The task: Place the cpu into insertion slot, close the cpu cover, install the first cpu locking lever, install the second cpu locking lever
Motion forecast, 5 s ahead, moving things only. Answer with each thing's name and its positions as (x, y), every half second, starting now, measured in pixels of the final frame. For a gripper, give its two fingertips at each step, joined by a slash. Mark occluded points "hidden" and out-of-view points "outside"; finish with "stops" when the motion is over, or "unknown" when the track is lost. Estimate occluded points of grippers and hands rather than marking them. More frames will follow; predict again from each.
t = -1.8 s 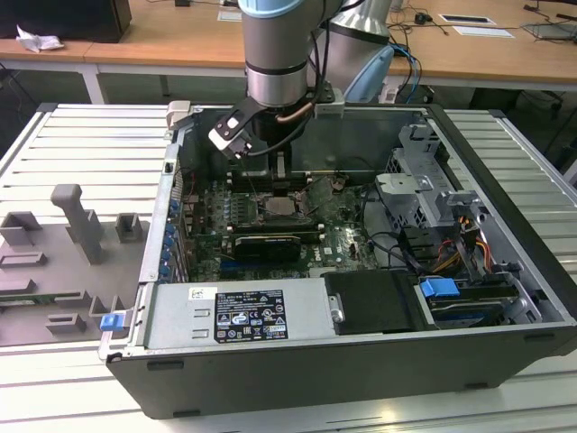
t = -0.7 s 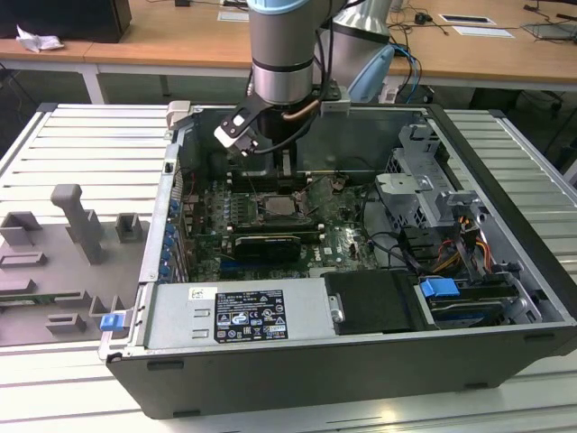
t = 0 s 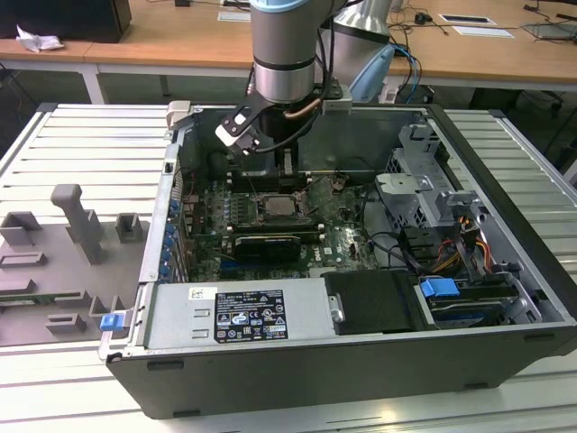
gripper: (287, 196)/(287, 196) (289, 192)/(289, 192) (296, 187)/(296, 186) (302, 188)/(302, 187) (309, 188)/(309, 187) (315, 187)/(315, 187) (322, 186)/(322, 185) (326, 185)/(326, 185) (329, 186)/(328, 185) (332, 186)/(332, 185) (334, 186)/(334, 185)

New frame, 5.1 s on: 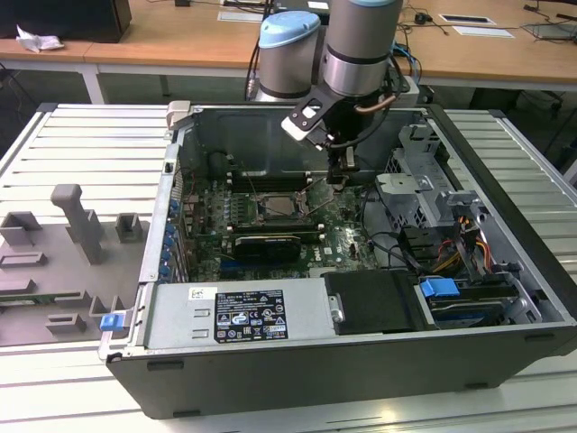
metal CPU socket cover: (317, 195) (317, 195) (317, 195) (317, 195) (317, 195) (317, 195) (317, 195) (316, 195) (313, 193) (310, 192) (305, 191)

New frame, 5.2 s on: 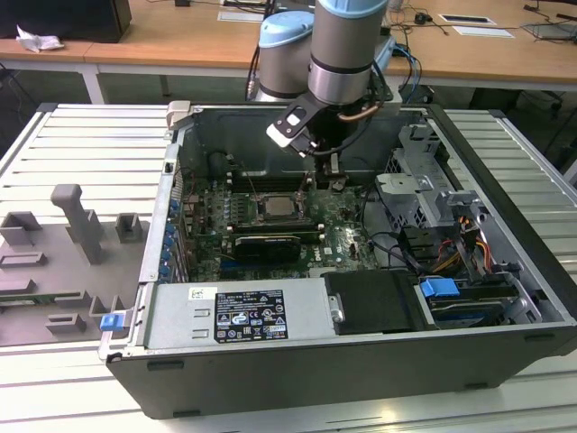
metal CPU socket cover: (303, 191) (298, 192) (293, 194) (288, 197) (284, 201) (282, 204) stops
gripper: (321, 191)/(321, 191) (315, 191)/(315, 191) (308, 191)/(308, 191) (302, 194)/(302, 194) (295, 195)/(295, 195) (289, 198)/(288, 198) (285, 199)/(285, 199) stops

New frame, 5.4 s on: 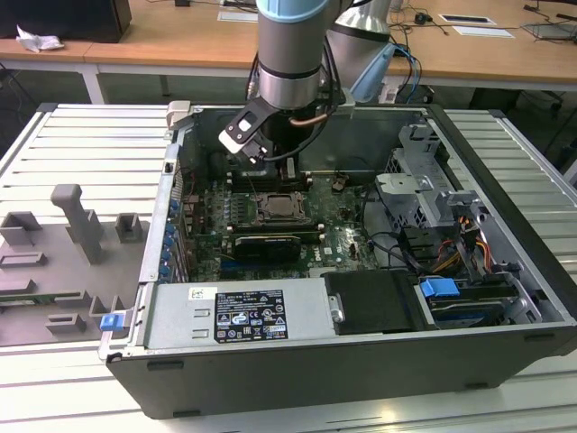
gripper: (284, 196)/(284, 196) (284, 191)/(284, 191) (285, 186)/(284, 186) (284, 185)/(283, 185) (282, 185)/(282, 185) (281, 185)/(281, 185) stops

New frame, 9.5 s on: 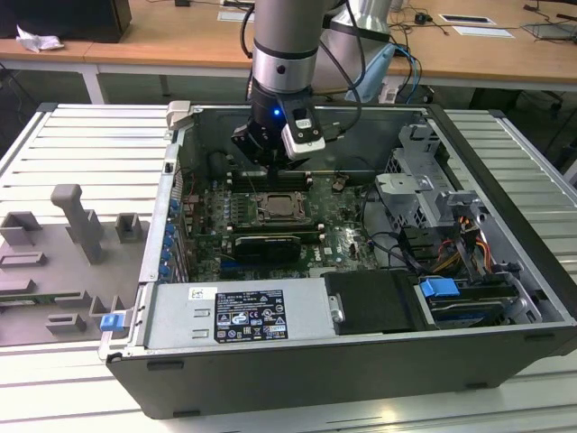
gripper: (272, 188)/(272, 188) (272, 188)/(272, 188) (271, 188)/(271, 188) (267, 188)/(267, 188) (268, 188)/(268, 188) (273, 189)/(273, 189) (274, 189)/(274, 189) (275, 189)/(274, 189) (275, 189)/(274, 189) (268, 189)/(268, 189) (259, 189)/(259, 189)

